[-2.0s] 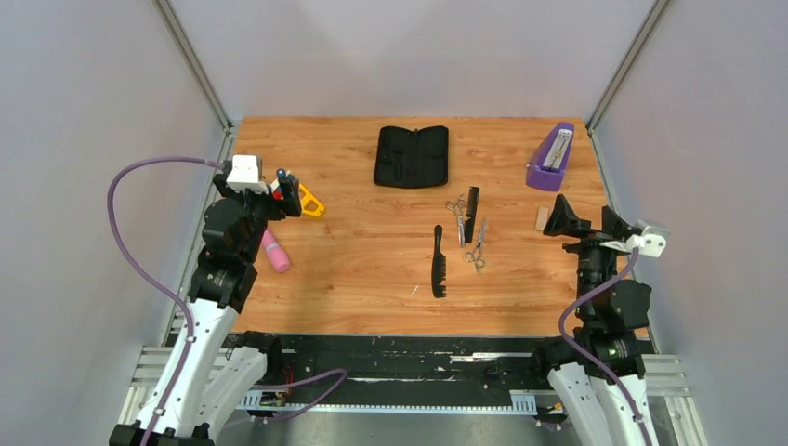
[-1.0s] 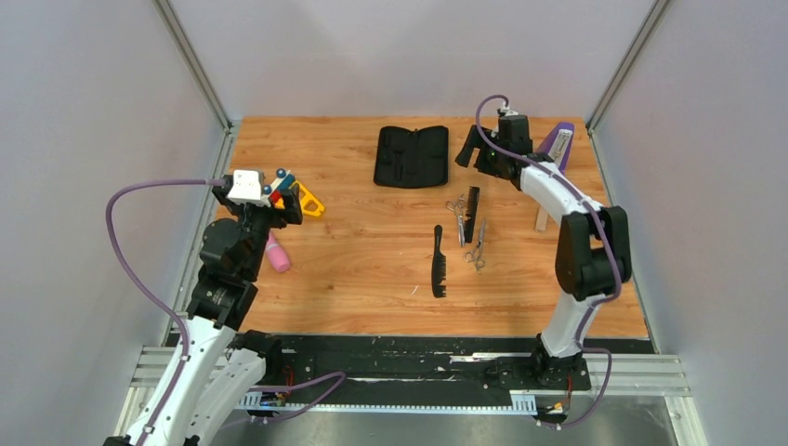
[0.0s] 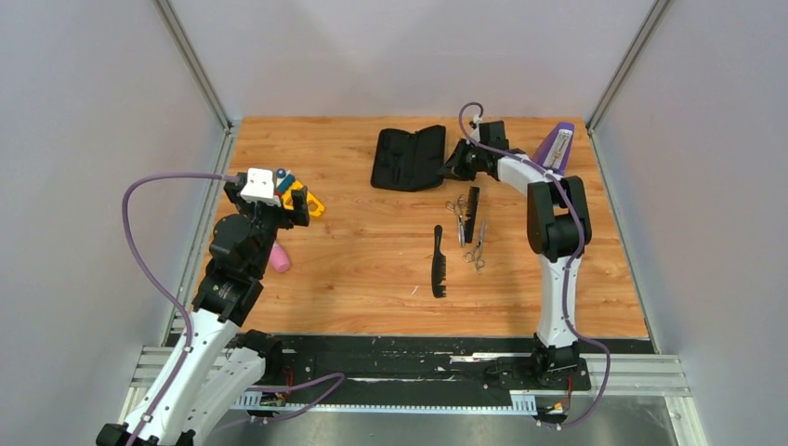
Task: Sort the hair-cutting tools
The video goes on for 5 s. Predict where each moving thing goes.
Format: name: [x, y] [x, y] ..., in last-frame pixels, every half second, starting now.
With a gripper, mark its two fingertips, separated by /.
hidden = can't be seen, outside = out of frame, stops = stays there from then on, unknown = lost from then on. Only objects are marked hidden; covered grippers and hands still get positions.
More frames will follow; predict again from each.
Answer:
black zippered tool case: [408, 159] [391, 191] [375, 223] [359, 254] stops
robot's right gripper: [439, 174]/[440, 175] [410, 224]/[412, 224] [397, 252]/[398, 252] [398, 252]/[413, 252] [426, 267]/[452, 267] [426, 289]/[449, 287] [432, 293]/[450, 291] [433, 293]/[449, 291] [437, 299]/[450, 297] [444, 299]/[458, 297] [441, 296]/[457, 294]

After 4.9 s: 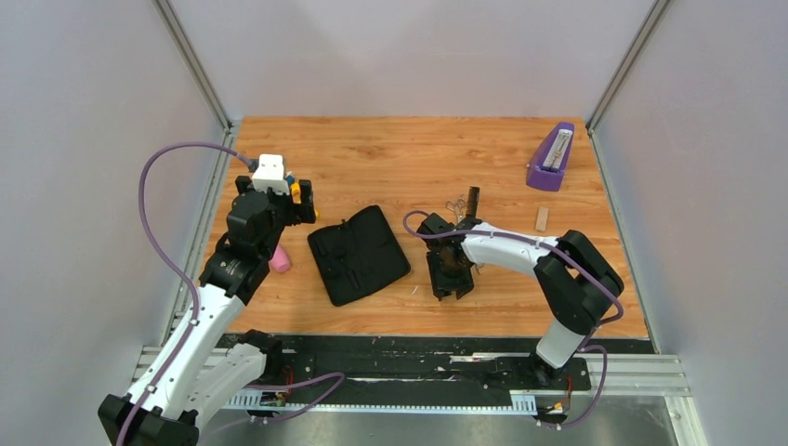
black comb with handle: [438, 261] [437, 261] [438, 256] [436, 253] [428, 244] [424, 242] [425, 238] [417, 223] [399, 199] [396, 189] [411, 195]
robot's left gripper: [272, 188]/[311, 191] [274, 189]/[313, 192] [304, 190]/[338, 192] [341, 206]/[369, 204] [375, 215]/[399, 207] [402, 222]/[424, 210] [425, 212]/[428, 209] [419, 202]/[419, 202] [390, 171]/[390, 171] [386, 161]/[386, 161] [380, 176]/[385, 167]
robot's right gripper: [442, 297]/[458, 295] [440, 292]/[452, 290] [444, 291]/[455, 289] [441, 281]/[452, 279] [435, 274]/[445, 271] [432, 267]/[442, 264] [431, 264]/[441, 261] [425, 255]/[446, 252] [423, 223]/[443, 228] [422, 217]/[426, 219] [431, 220]/[432, 220]

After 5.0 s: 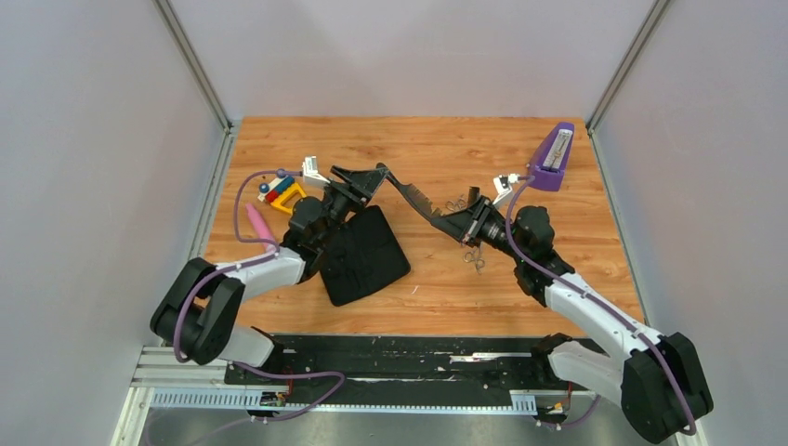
black zippered tool case: [358, 255] [358, 255] [361, 255] [368, 258] [388, 271] stops
black comb with handle: [411, 195] [421, 200] [422, 208] [422, 217] [424, 235] [427, 243] [431, 251] [425, 249] [413, 246] [407, 245] [403, 244]
robot's left gripper: [379, 177]/[385, 168] [349, 177]/[380, 181] [339, 217]/[363, 227] [346, 229]/[354, 230] [344, 260]/[361, 254] [349, 235]/[363, 232] [353, 242]/[360, 241] stops
robot's right gripper: [432, 220]/[432, 220] [444, 225]/[445, 225] [446, 233]/[447, 233] [444, 241]/[444, 241] [448, 251]/[449, 252] [459, 251]/[460, 252] [459, 262]/[459, 263] [454, 257]/[455, 257] [437, 253]/[438, 254] [427, 251]/[429, 251] [426, 250]/[430, 252]

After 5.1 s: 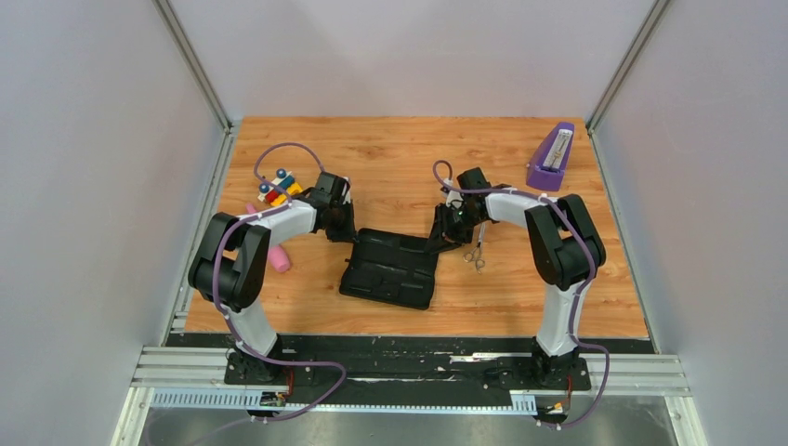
black comb with handle: [403, 244] [398, 244] [396, 243] [394, 243] [387, 241] stops
robot's left gripper: [358, 241]/[358, 241] [357, 241]/[357, 241] [357, 241]/[357, 241] [349, 243]/[349, 243] [317, 238]/[341, 235] [281, 194]/[318, 194] [265, 200]/[303, 202] stops
robot's right gripper: [425, 250]/[430, 252] [423, 248]/[434, 249] [429, 247]/[447, 246] [457, 214]/[483, 218] [466, 213]/[489, 217] [463, 218]/[485, 220] [458, 216]/[481, 216] [460, 223]/[479, 224] [461, 228]/[475, 229] stops

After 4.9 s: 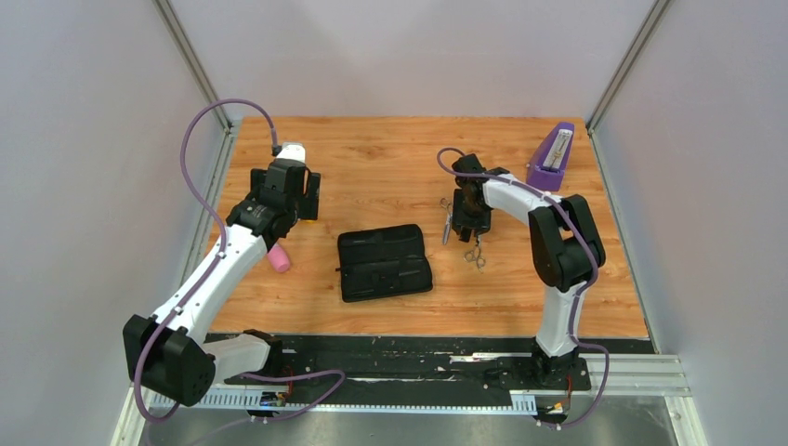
straight black comb: [468, 214] [465, 214] [462, 240] [459, 270] [459, 283] [457, 286] [453, 290] [452, 292] [453, 293] [458, 290] [459, 290]
robot's left gripper: [267, 201]/[304, 203] [267, 201]/[304, 204] [267, 201]/[304, 204] [267, 202]/[304, 204] [267, 202]/[304, 204] [267, 202]/[304, 204] [267, 202]/[304, 204] [267, 202]/[304, 205] [267, 202]/[305, 205] [278, 204]/[315, 207] [288, 207]/[324, 210]
robot's right gripper: [461, 232]/[477, 234] [459, 232]/[467, 233] [448, 267]/[456, 266] [463, 310]/[474, 309] [451, 279]/[469, 274] [441, 277]/[459, 270] [436, 280]/[454, 272] [431, 281]/[449, 273] [442, 278]/[452, 275] [454, 271]/[458, 270] [446, 265]/[462, 260]

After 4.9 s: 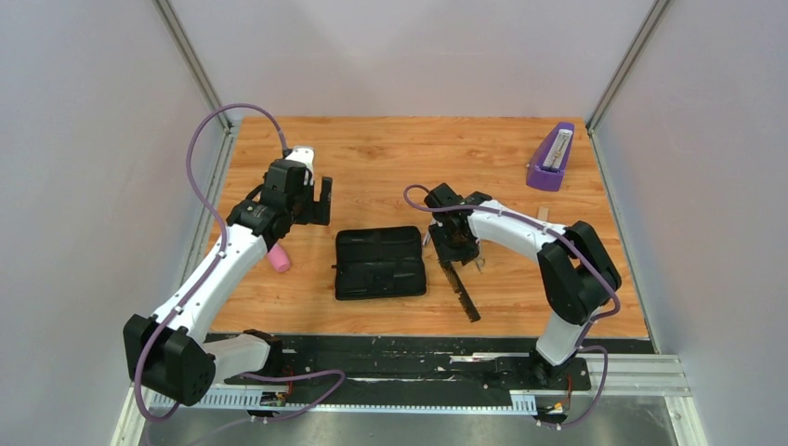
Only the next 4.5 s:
straight black comb: [459, 290] [459, 290] [456, 290] [463, 297] [465, 299] [465, 299] [465, 299] [463, 298] [455, 288] [451, 274]
robot's left gripper: [288, 207]/[324, 210] [287, 208]/[323, 211] [290, 209]/[326, 212] [295, 210]/[331, 214] [299, 209]/[334, 213] [301, 208]/[336, 212] [302, 207]/[336, 211] [302, 208]/[336, 212] [303, 207]/[338, 211] [312, 207]/[345, 210]
robot's right gripper: [448, 267]/[463, 262] [438, 262]/[456, 256] [439, 261]/[448, 258] [441, 247]/[443, 246] [457, 283]/[474, 279] [464, 320]/[484, 318] [466, 326]/[484, 324] [465, 330]/[475, 329] [457, 317]/[467, 316] [454, 303]/[464, 302]

